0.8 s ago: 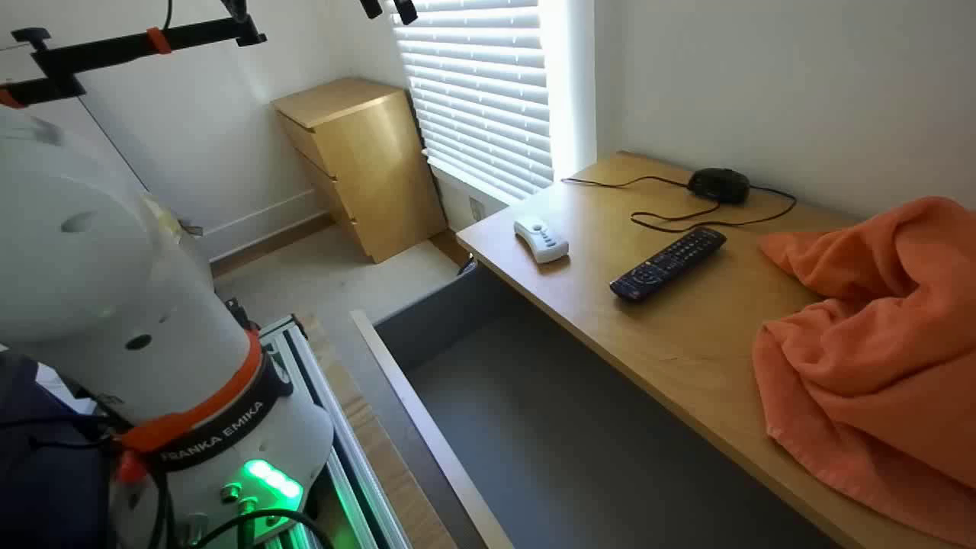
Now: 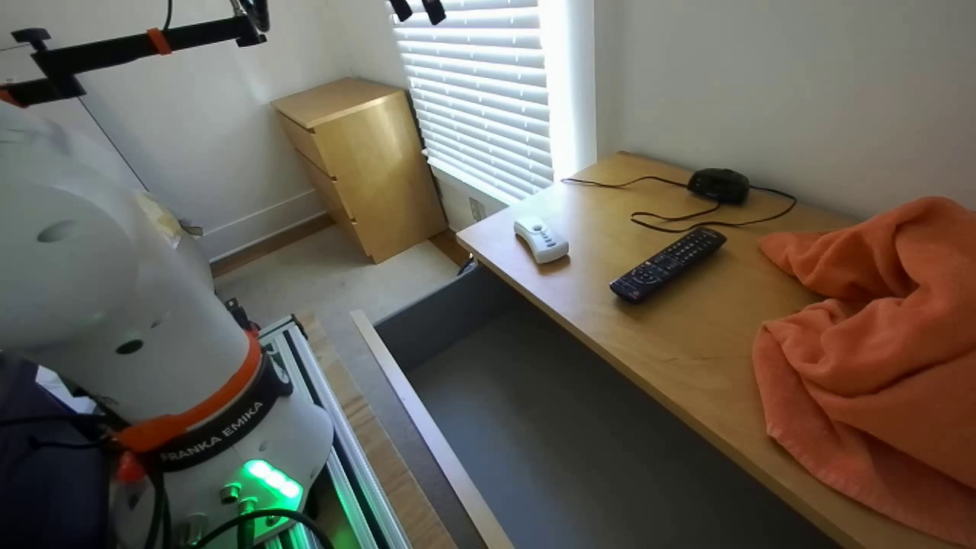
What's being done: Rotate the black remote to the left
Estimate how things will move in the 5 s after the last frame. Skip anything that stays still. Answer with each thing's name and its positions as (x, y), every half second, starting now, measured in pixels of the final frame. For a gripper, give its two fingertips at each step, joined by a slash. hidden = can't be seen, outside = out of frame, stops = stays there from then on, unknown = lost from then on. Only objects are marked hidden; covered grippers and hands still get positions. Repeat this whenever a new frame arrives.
robot gripper: (404, 18)/(438, 23) (457, 51)/(494, 58) (509, 85)/(550, 94) (567, 130)/(608, 144) (610, 178)/(650, 203) (617, 196)/(660, 227) (621, 220)/(668, 252) (631, 241)/(678, 272) (646, 251)/(679, 274) (658, 256)/(675, 273) (661, 258)/(670, 274)

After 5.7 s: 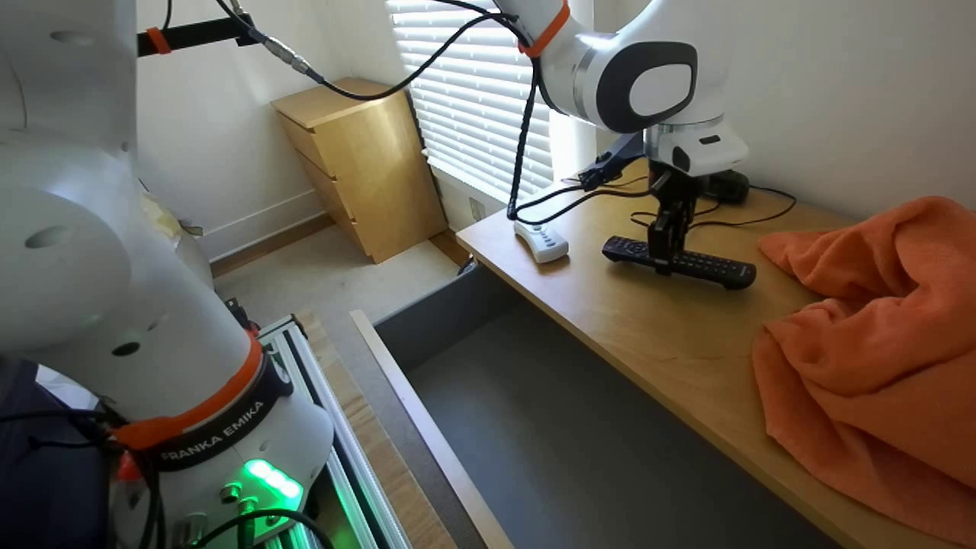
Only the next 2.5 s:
robot gripper: (666, 261)/(663, 274) (671, 258)/(660, 272) (676, 246)/(660, 266) (674, 223)/(673, 249) (669, 196)/(690, 230) (652, 186)/(693, 223)

